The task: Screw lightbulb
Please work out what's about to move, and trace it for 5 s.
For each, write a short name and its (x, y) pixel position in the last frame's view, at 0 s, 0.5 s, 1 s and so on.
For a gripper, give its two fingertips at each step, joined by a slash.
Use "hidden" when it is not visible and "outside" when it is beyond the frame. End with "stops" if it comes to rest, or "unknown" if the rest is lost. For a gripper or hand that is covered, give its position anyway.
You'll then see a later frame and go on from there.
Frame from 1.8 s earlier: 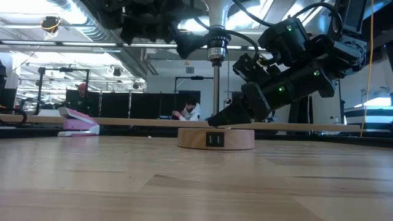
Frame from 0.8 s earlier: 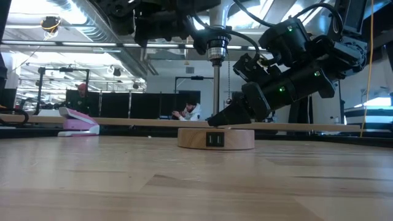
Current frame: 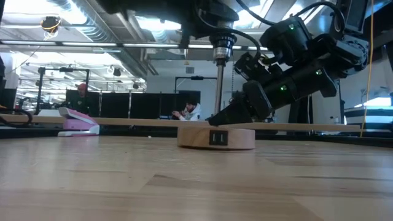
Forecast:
white lightbulb: (225, 8) (212, 8) (216, 8) (217, 8) (218, 8) (218, 8) (219, 8) (217, 8) (217, 8) (223, 9) (212, 9)
robot's left gripper: (231, 38)/(237, 30) (212, 38)/(222, 30) (215, 37)/(226, 30) (212, 40)/(229, 29) (196, 29)/(206, 13) (200, 31)/(198, 13) (217, 39)/(210, 21) (225, 25)/(213, 3) (229, 21)/(222, 5) (229, 37)/(233, 30) (213, 34)/(222, 28)

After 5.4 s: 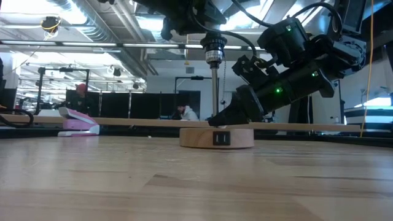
white lightbulb: (212, 9) (213, 9) (213, 9) (213, 9) (214, 9) (216, 9) (216, 9) (216, 9) (217, 9) (220, 9) (224, 9)
robot's left gripper: (215, 35)/(223, 29) (215, 36)/(224, 30) (215, 36)/(224, 30) (216, 36)/(224, 30) (216, 35)/(225, 29) (216, 38)/(229, 27) (183, 22)/(192, 7) (188, 38)/(189, 25) (208, 38)/(202, 22) (225, 33)/(216, 16) (229, 31)/(225, 21)
robot's right gripper: (214, 128)/(215, 128) (213, 125)/(215, 124) (233, 111)/(234, 107) (222, 111)/(222, 112) (208, 125)/(209, 125) stops

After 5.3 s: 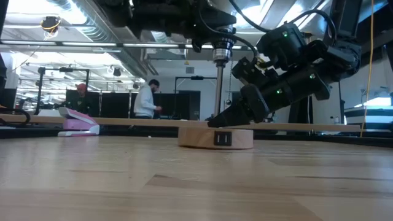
white lightbulb: (225, 9) (203, 9) (207, 9) (210, 10) (213, 10) (215, 10) (213, 10) (212, 10) (211, 10) (211, 10) (216, 11)
lamp with round wooden base: (218, 95) (213, 94) (214, 95) (212, 95) stops
robot's left gripper: (235, 33)/(235, 26) (208, 34)/(216, 30) (212, 33)/(220, 29) (222, 29)/(230, 24) (222, 31)/(230, 27) (220, 33)/(231, 27) (204, 27)/(216, 15) (186, 36)/(189, 25) (203, 39)/(196, 24) (222, 34)/(210, 17) (228, 33)/(221, 19)
robot's right gripper: (209, 127)/(210, 126) (210, 125)/(211, 125) (209, 125)/(211, 125) (209, 115)/(211, 114) (199, 115)/(201, 116) (201, 119)/(201, 119) (202, 121)/(202, 121) stops

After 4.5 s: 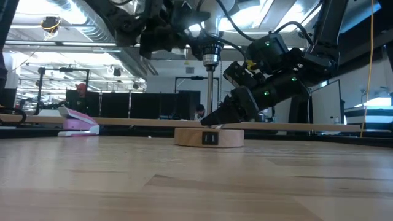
white lightbulb: (211, 10) (216, 11) (219, 11) (203, 11) (206, 11) (209, 11) stops
robot's left gripper: (222, 34)/(210, 17) (228, 33)/(221, 19) (231, 41)/(234, 35) (208, 40)/(216, 35) (209, 40)/(222, 33) (209, 34)/(225, 25) (210, 28)/(226, 18) (193, 23)/(207, 12) (191, 40)/(196, 28) (203, 47)/(199, 35) (221, 37)/(212, 24)

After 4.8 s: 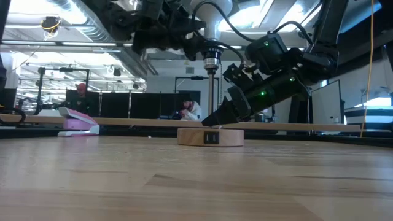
robot's left gripper: (214, 41)/(206, 28) (223, 31)/(214, 19) (229, 40)/(231, 33) (213, 24)/(221, 20) (215, 33)/(223, 29) (215, 37)/(224, 32) (204, 35)/(217, 29) (174, 50)/(180, 46) (198, 44)/(194, 32) (215, 40)/(208, 28) (220, 29)/(211, 16)

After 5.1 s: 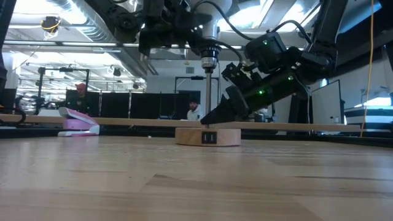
white lightbulb: (210, 12) (204, 13) (198, 13) (199, 13) (209, 14) stops
robot's left gripper: (220, 28)/(212, 17) (229, 41)/(230, 34) (200, 37)/(209, 33) (201, 33)/(212, 30) (203, 37)/(216, 33) (192, 26)/(207, 19) (179, 34)/(193, 26) (178, 48)/(185, 41) (199, 41)/(196, 30) (207, 39)/(199, 27) (214, 43)/(206, 32)

